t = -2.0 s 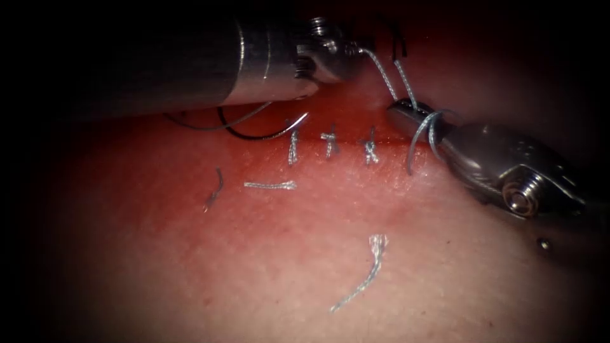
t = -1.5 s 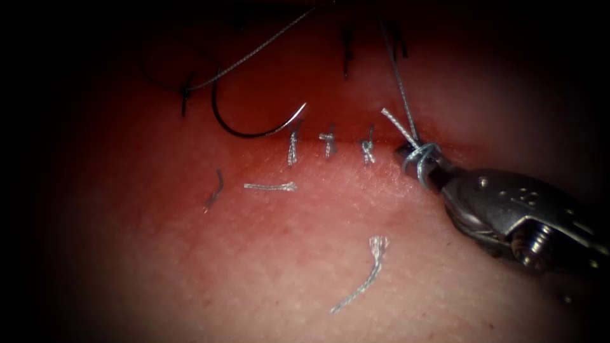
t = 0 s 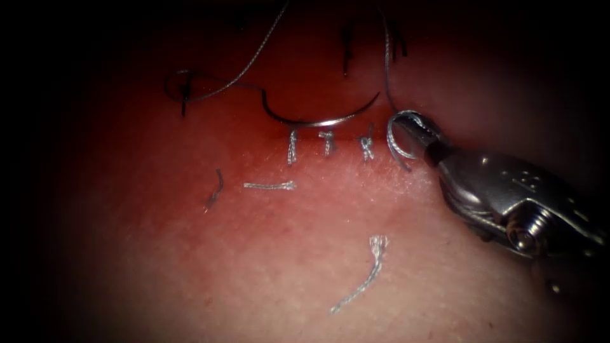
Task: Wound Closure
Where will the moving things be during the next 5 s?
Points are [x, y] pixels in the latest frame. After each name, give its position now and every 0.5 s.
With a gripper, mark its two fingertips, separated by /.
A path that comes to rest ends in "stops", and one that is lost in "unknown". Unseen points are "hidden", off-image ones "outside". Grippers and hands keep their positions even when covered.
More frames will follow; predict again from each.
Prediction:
curved suture needle: [317, 113] [318, 109] [318, 104] [318, 99] [315, 89] [315, 85] [311, 85] [303, 99] stops
long braided suture thread: [353, 83] [369, 95] [384, 107] [400, 119] [400, 129] [397, 150] [395, 160] [393, 142] [389, 141] [389, 151] [392, 166]
long frayed thread scrap: [365, 272] [366, 275] [366, 277] [367, 279] [366, 293] [363, 297] [358, 290] [356, 285] stops
left gripper: outside outside outside outside outside outside outside [319, 16]/[323, 24] [323, 84]/[327, 97] [332, 101]/[336, 112] [330, 83]/[334, 94]
right gripper: [399, 114]/[394, 121] [399, 156]/[393, 163] [398, 197]/[392, 205] [397, 238]/[391, 248] [394, 262]/[387, 272] [405, 260]/[375, 301] [439, 236]/[403, 308] [456, 145]/[438, 212] [389, 87]/[386, 101] [326, 53]/[326, 66] [328, 132]/[332, 145]

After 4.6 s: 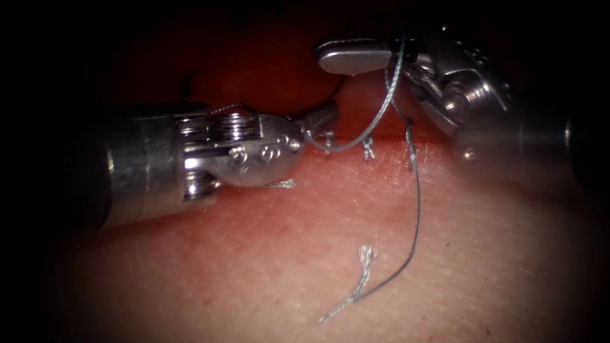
curved suture needle: [301, 95] [301, 95] [301, 95] [301, 95] [302, 95] [303, 96] [304, 96] [297, 97] [290, 99] [282, 109] [273, 137]
long braided suture thread: [389, 152] [391, 167] [386, 176] [381, 185] [365, 191] [329, 194] [293, 197] [294, 209] [311, 216] [324, 215] [340, 209]
long frayed thread scrap: [356, 285] [356, 286] [358, 287] [360, 289] [360, 290] [355, 289] [350, 288] [349, 288] [348, 289] [348, 295] [348, 299]
dark twisted thread scrap: [213, 191] [213, 191] [213, 191] [213, 191] [211, 191] [202, 193] [194, 194] [175, 266] [181, 287] [182, 301] [181, 307]
left gripper: [334, 103]/[337, 114] [330, 84]/[334, 95] [331, 88]/[335, 100] [332, 93]/[336, 104] [328, 119]/[332, 130] [316, 187]/[320, 197] [303, 254]/[307, 263] outside outside outside outside
right gripper: [317, 49]/[318, 61] [331, 139]/[335, 151] [353, 189]/[360, 200] [375, 239]/[384, 248] [394, 255]/[404, 263] [405, 204]/[415, 211] [416, 153]/[426, 160] [413, 93]/[421, 101] [406, 69]/[414, 77] [418, 60]/[423, 69] [438, 49]/[439, 60]

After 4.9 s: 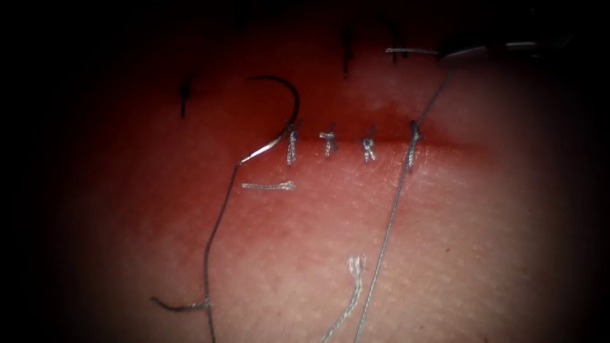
curved suture needle: [276, 120] [263, 183] [254, 198] [255, 202] [257, 205] [239, 195] [228, 179] [227, 176] [229, 163] [246, 139] [288, 93]
long braided suture thread: [334, 210] [356, 208] [365, 205] [365, 205] [376, 214] [376, 235] [370, 133] [391, 190] [394, 154] [437, 109] [451, 115]
long frayed thread scrap: [348, 301] [349, 292] [349, 292] [349, 292] [349, 287] stops
short straight thread scrap: [270, 186] [271, 208] stops
dark twisted thread scrap: [182, 305] [179, 312] [178, 315] [178, 314] [148, 297] [138, 271] stops
left gripper: outside outside outside outside outside [217, 278]/[226, 306] [215, 115]/[219, 138] [207, 160]/[209, 176] [246, 91]/[248, 106] [349, 51]/[351, 64] [375, 80]/[378, 91]
right gripper: [438, 49]/[439, 60] [436, 49]/[438, 61] [436, 41]/[439, 54] [433, 42]/[436, 53] [442, 36]/[445, 82] [460, 50]/[472, 116] [511, 78]/[523, 131] [531, 96]/[537, 170] [487, 92]/[489, 168] [402, 133]/[402, 148] [361, 72]/[359, 86]

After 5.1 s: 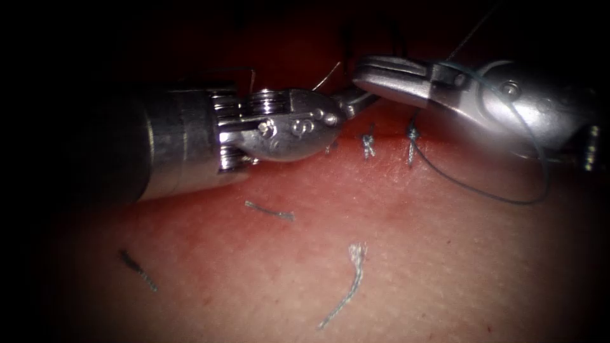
curved suture needle: [294, 87] [259, 118] [258, 124] [258, 125] [257, 125] [257, 126] [258, 88] [254, 37] hidden hidden hidden
long braided suture thread: [453, 116] [454, 119] [456, 116] [450, 113] [438, 117] [422, 126] [408, 114] [417, 105] [415, 110] [413, 117] [412, 123]
left gripper: [378, 84]/[382, 94] [417, 120]/[420, 133] [430, 115]/[435, 128] [434, 113]/[439, 125] [429, 106]/[434, 118] [418, 97]/[422, 109] [378, 48]/[383, 59] outside outside outside outside
right gripper: [356, 64]/[354, 78] [430, 23]/[408, 49] [459, 47]/[433, 66] [443, 53]/[432, 63] [431, 55]/[426, 61] [421, 54]/[417, 61] [420, 67]/[416, 74] [414, 115]/[410, 124] [422, 163]/[418, 174] [421, 184]/[416, 196] [416, 199]/[411, 211]

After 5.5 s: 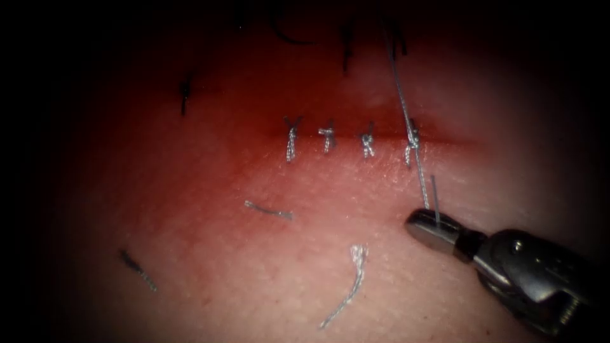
curved suture needle: [289, 27] hidden hidden hidden hidden hidden [274, 22] stops
long braided suture thread: [411, 130] [416, 149] [408, 152] [405, 147] [400, 146] [394, 146] [389, 146] [387, 145] [381, 141] [355, 134] [372, 152]
long frayed thread scrap: [349, 286] [351, 290] [349, 286] [349, 286] [349, 286] [349, 286] [349, 286] [349, 286] [338, 280] [282, 252] [260, 241]
left gripper: outside outside outside outside outside outside [323, 40]/[326, 88] [343, 75]/[338, 117] [363, 84]/[357, 111] [357, 65]/[355, 80] [363, 59]/[362, 70]
right gripper: [411, 214]/[405, 226] [424, 251]/[418, 263] [449, 187]/[416, 252] [474, 178]/[441, 247] [476, 185]/[445, 254] [478, 191]/[450, 261] [479, 197]/[454, 269] [470, 188]/[448, 259] [460, 182]/[441, 254] [428, 156]/[415, 229] [364, 150]/[363, 218]

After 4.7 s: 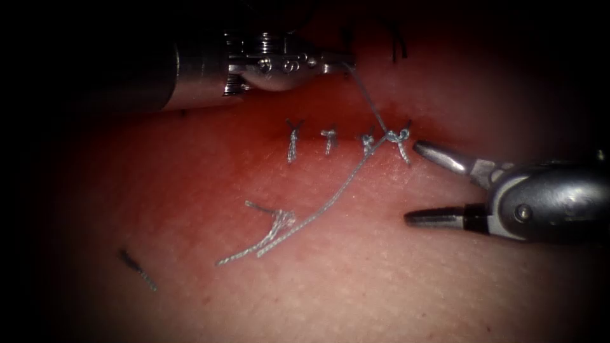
long braided suture thread: [345, 131] [381, 159] [381, 157] [376, 154] [370, 152] [372, 152] [371, 151] [385, 133] [407, 106] [408, 112] [408, 118]
long frayed thread scrap: [260, 241] [260, 241] [260, 241] [260, 241] [254, 237] [245, 231] stops
left gripper: [355, 57]/[354, 68] [367, 59]/[366, 70] [371, 51]/[370, 62] [377, 49]/[376, 59] [383, 45]/[382, 55] [385, 45]/[384, 54] [390, 47]/[389, 57] [402, 40]/[401, 50] [413, 22]/[413, 31] [414, 27]/[414, 36] [415, 32]/[414, 42]
right gripper: [415, 146]/[404, 219] [353, 151]/[356, 216] [386, 146]/[391, 208] [360, 187]/[364, 231] [362, 197]/[364, 232] [372, 158]/[379, 224] [348, 159]/[359, 206] [351, 178]/[353, 198] [392, 169]/[387, 181] [393, 181]/[388, 193] [393, 192]/[388, 205]

